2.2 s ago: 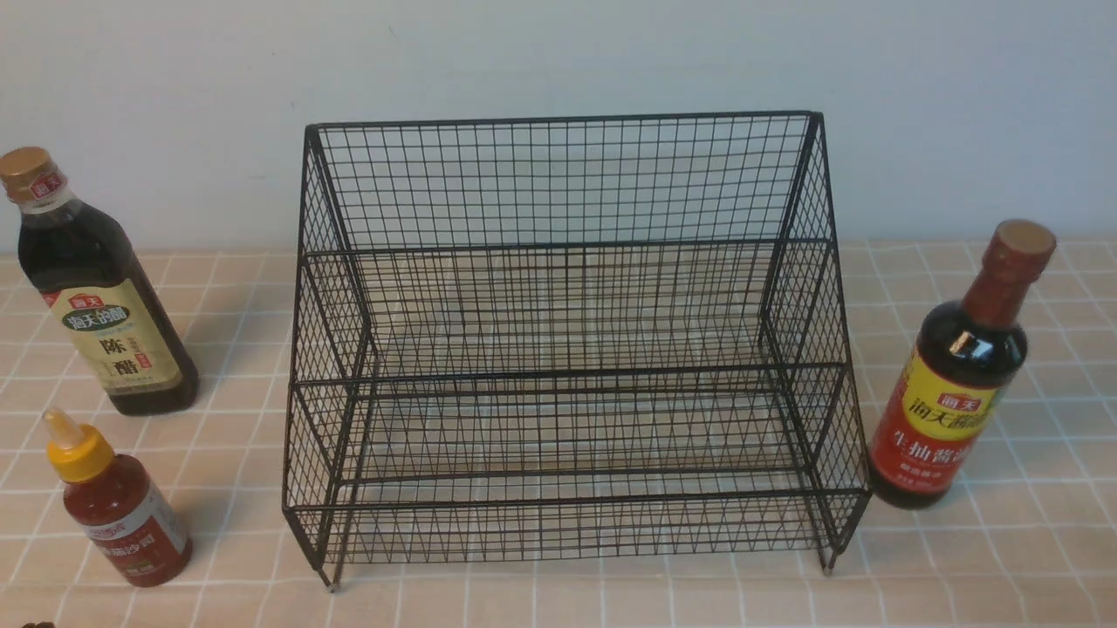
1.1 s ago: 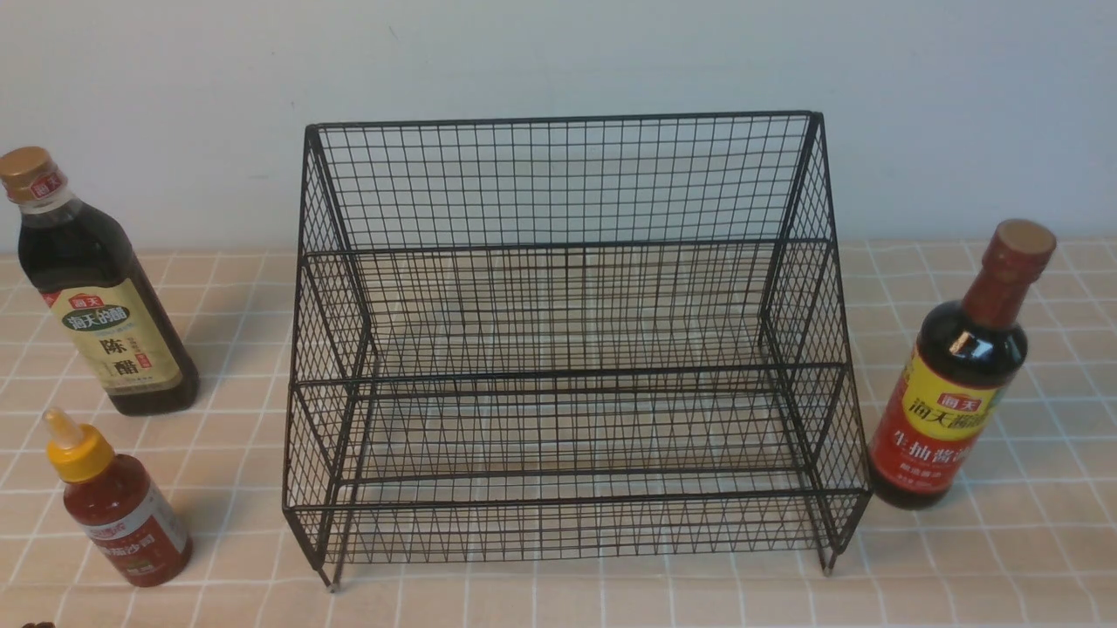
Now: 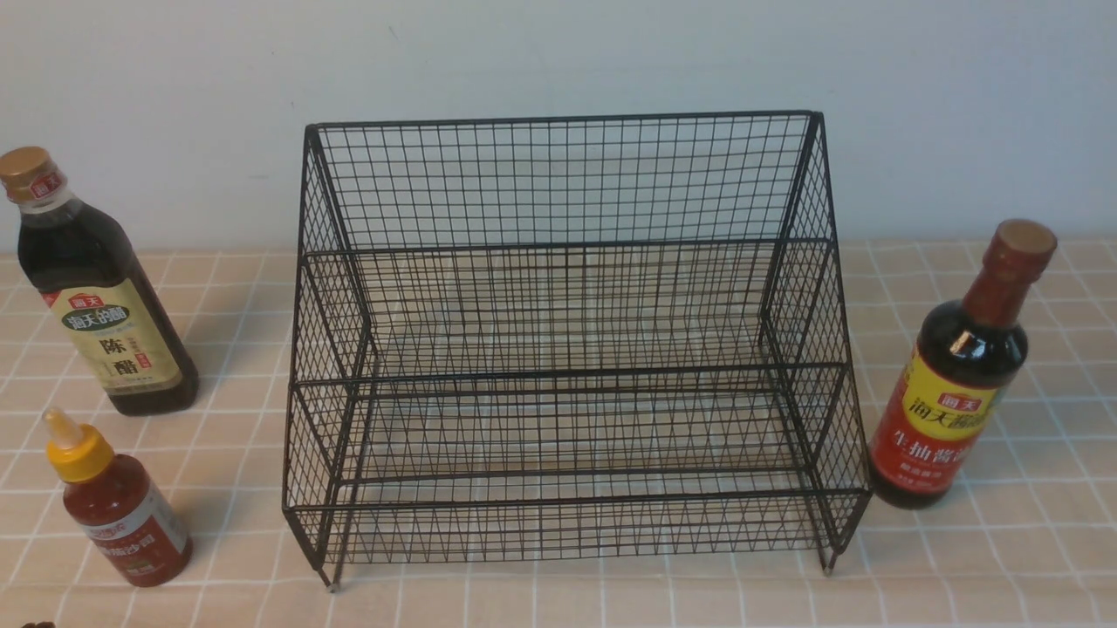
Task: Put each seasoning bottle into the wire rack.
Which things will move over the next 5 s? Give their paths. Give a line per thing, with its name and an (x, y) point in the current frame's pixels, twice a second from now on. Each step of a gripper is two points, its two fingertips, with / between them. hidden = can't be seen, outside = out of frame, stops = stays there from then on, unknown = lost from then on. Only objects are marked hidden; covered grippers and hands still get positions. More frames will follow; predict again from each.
soy sauce bottle with red and yellow label: (953, 375) (953, 375) (955, 375) (1035, 225) (995, 129) (832, 154) (737, 213) (724, 288) (715, 315) stops
right gripper: outside (963, 213)/(1052, 199) (943, 281)/(998, 262) (1000, 194)/(1054, 180) outside outside (698, 86)/(733, 71) (677, 185)/(714, 160) outside outside outside

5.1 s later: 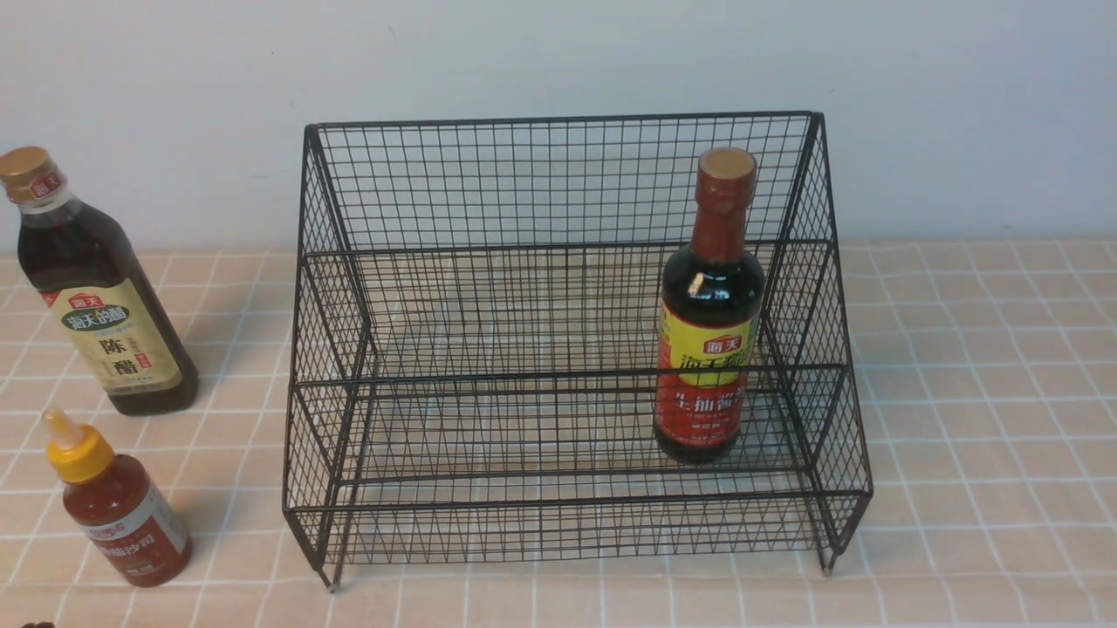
left gripper: outside outside outside outside outside outside outside outside (9, 433)/(66, 546) (58, 405)/(108, 484) (107, 389)/(159, 448)

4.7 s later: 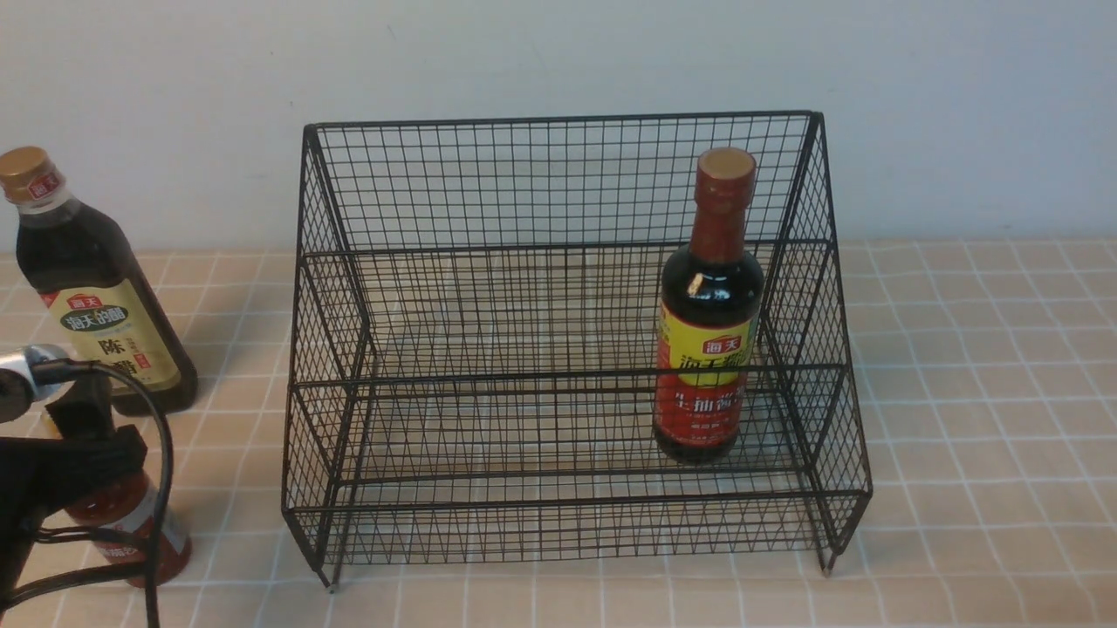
red sauce squeeze bottle with yellow cap: (119, 504) (124, 494) (68, 453) (174, 407) (380, 372) (419, 445) (421, 462) stops
left gripper: (91, 387)/(136, 443) (117, 390)/(174, 452) (52, 322)/(101, 398) (113, 245)/(181, 275) (363, 241)/(419, 255) (464, 345)/(485, 424) (478, 352)/(494, 436) (318, 203)/(371, 227) (35, 98)/(73, 167) (29, 120)/(79, 177) (52, 149)/(108, 188)

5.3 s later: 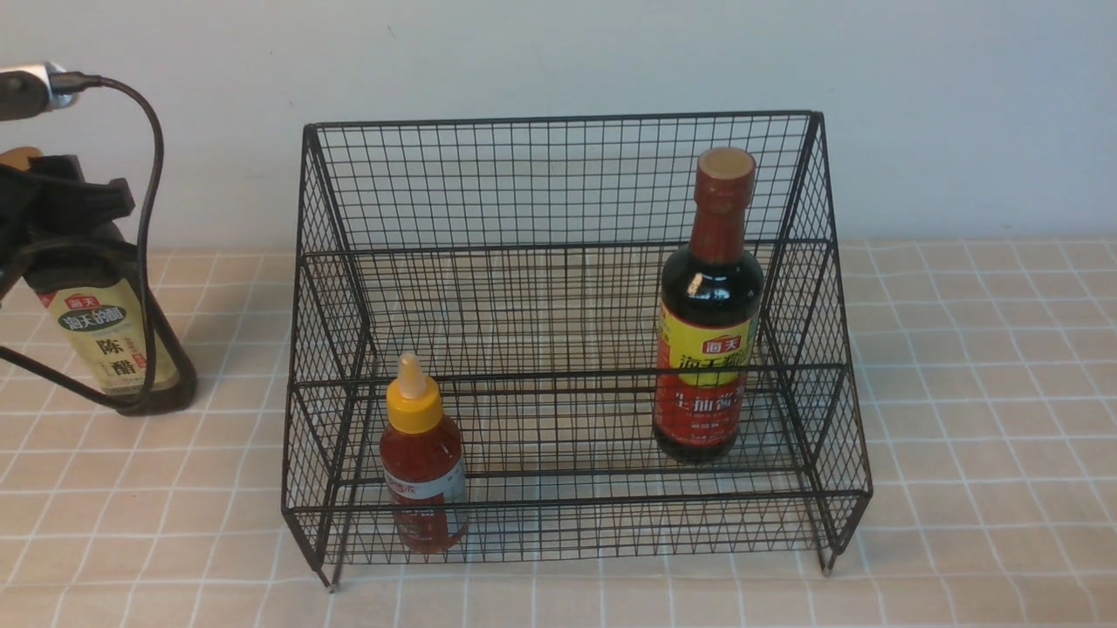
dark vinegar bottle with cream label: (98, 291) (41, 249) (79, 142) (288, 139) (370, 197) (400, 251) (429, 312) (447, 304) (456, 308) stops
left gripper: (66, 166)/(126, 195) outside outside (335, 0)/(380, 4) (385, 17)/(420, 59) (429, 101)/(452, 150) (450, 171)/(475, 209) (405, 77)/(454, 105) (361, 30)/(380, 87) outside outside

